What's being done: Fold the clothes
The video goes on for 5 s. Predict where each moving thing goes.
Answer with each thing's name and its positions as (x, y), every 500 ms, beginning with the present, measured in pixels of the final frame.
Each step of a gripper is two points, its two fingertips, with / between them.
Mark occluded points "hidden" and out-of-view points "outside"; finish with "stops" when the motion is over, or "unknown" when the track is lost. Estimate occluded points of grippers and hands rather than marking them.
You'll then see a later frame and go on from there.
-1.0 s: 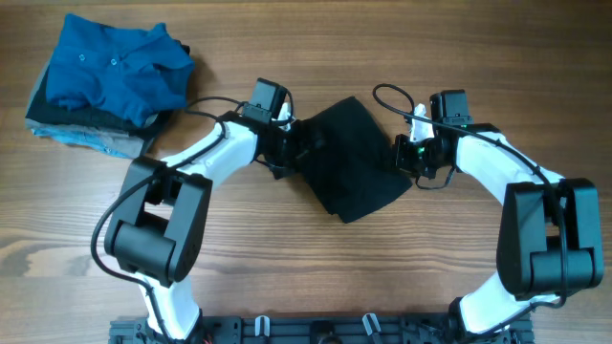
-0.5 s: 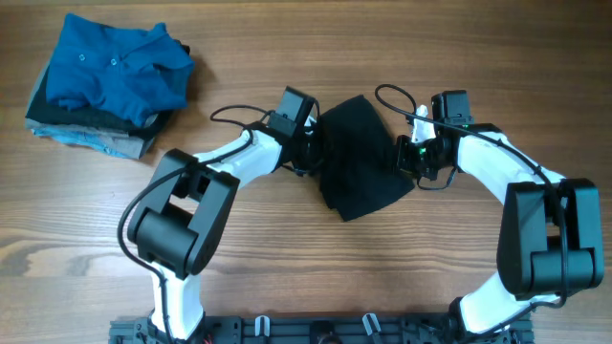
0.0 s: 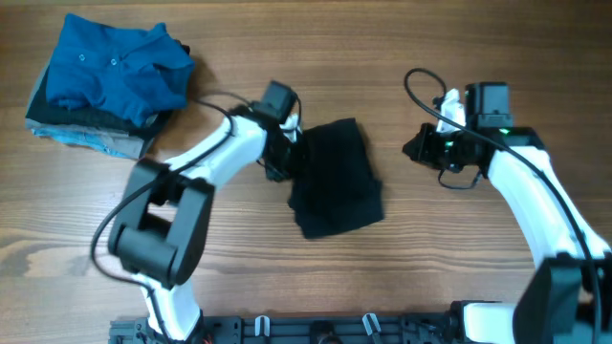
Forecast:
black folded garment: (335, 179) (266, 40) (172, 47) (115, 52) stops
robot's left gripper: (312, 171)/(314, 171) (241, 18)/(243, 17) (101, 37)/(101, 36) (78, 81)/(99, 54) (76, 34)/(77, 34) (94, 51)/(99, 49) (127, 88)/(187, 98) (125, 98)/(185, 104) stops
robot's right gripper: (405, 148)/(405, 148) (406, 156)/(407, 156) (406, 158)/(407, 158) (406, 158)/(407, 158) (406, 158)/(407, 158) (407, 156)/(407, 156) (421, 148)/(467, 143) (422, 173)/(465, 174) (429, 147)/(486, 126) (411, 192)/(460, 171) (400, 194)/(445, 174)

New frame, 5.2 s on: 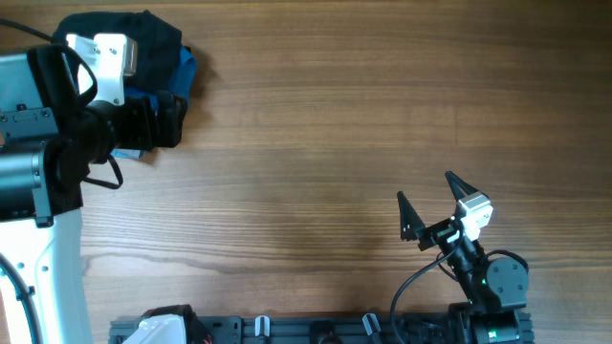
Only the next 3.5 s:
robot's left gripper: (125, 99)/(185, 104) (125, 99)/(185, 104) (104, 102)/(170, 108) (114, 161)/(179, 161) (140, 176)/(196, 177) (157, 181)/(207, 183) stops

